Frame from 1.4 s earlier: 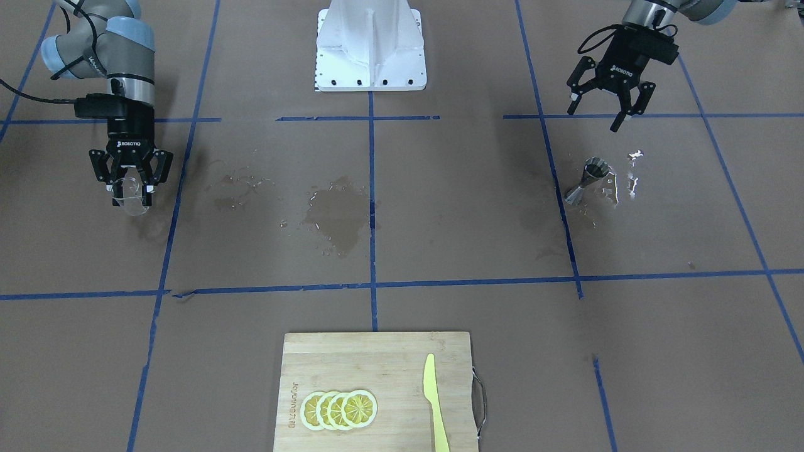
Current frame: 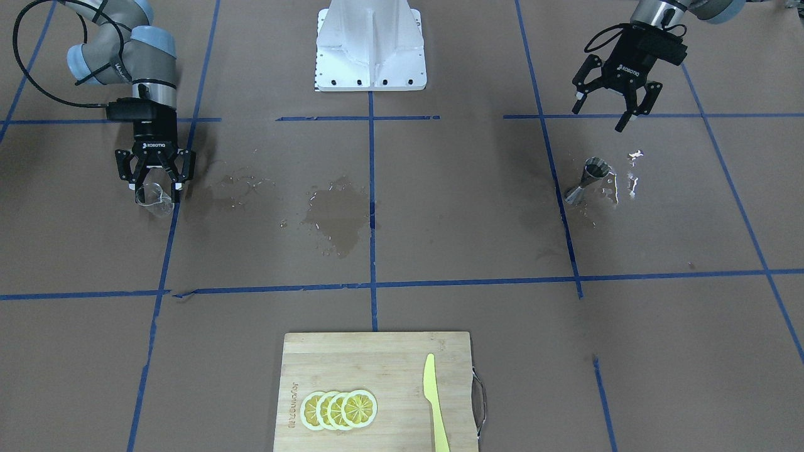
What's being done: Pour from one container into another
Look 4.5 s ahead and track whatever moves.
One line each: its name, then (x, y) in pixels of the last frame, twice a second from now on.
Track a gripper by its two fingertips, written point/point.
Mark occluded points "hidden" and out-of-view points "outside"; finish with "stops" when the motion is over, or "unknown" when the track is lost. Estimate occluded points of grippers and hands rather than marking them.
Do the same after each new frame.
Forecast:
robot's left gripper: (615, 131)/(575, 114) (614, 130)/(574, 113) (609, 127)/(571, 108) (616, 121)/(578, 100) (627, 120)/(589, 97) (634, 127)/(595, 103) (690, 155)/(643, 131) (777, 191)/(722, 168) outside outside
robot's right gripper: (178, 202)/(140, 203) (182, 195)/(135, 196) (169, 182)/(122, 184) (164, 156)/(117, 161) (141, 151)/(88, 154) (81, 152)/(22, 158) (16, 161)/outside outside outside outside

